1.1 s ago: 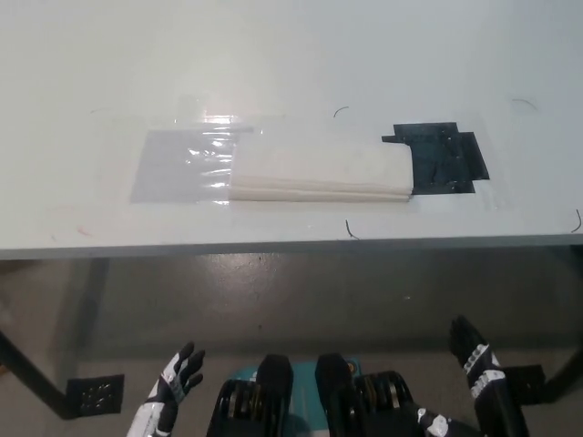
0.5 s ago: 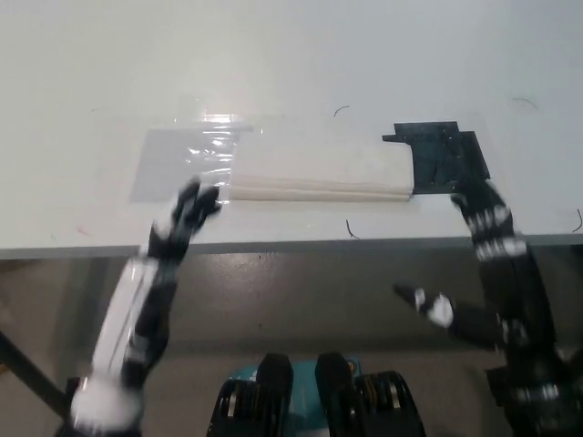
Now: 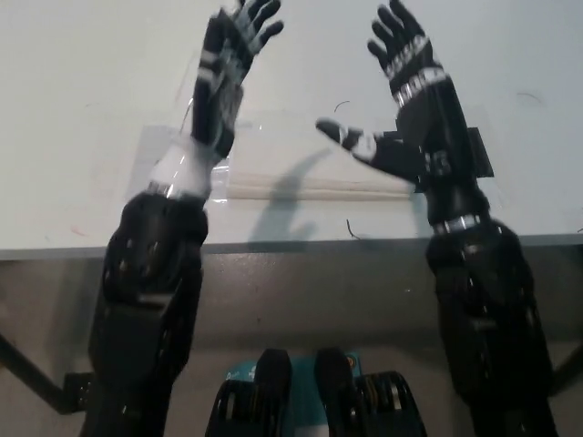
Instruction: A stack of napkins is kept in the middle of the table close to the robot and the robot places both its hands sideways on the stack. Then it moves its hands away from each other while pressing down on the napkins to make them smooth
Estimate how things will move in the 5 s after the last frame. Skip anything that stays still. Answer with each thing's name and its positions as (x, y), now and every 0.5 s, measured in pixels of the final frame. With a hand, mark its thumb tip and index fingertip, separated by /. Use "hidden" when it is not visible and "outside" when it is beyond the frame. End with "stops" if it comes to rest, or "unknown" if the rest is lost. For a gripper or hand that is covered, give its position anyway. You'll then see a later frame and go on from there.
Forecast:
stack of white napkins: (322, 168) (322, 168) (322, 168) (323, 168) (329, 170) (333, 172) (336, 175) (340, 175) (353, 167) (363, 163) (364, 163)
left robot hand: (215, 19)/(242, 0) (248, 0)/(275, 4) (262, 9)/(288, 22) (285, 56)/(298, 78) (311, 93)/(313, 106) (309, 98)/(309, 110) (301, 102)/(304, 111) (262, 103)/(267, 110) (231, 101)/(236, 109) (227, 105)/(234, 110) (226, 127)/(241, 113)
right robot hand: (319, 124)/(394, 2) (310, 68)/(377, 8) (301, 69)/(356, 30) (294, 118)/(342, 80) (304, 153)/(343, 100) (323, 155)/(367, 99) (330, 155)/(376, 101) (342, 152)/(388, 100) (367, 139)/(416, 88) (389, 100)/(447, 35) (408, 109)/(475, 23)

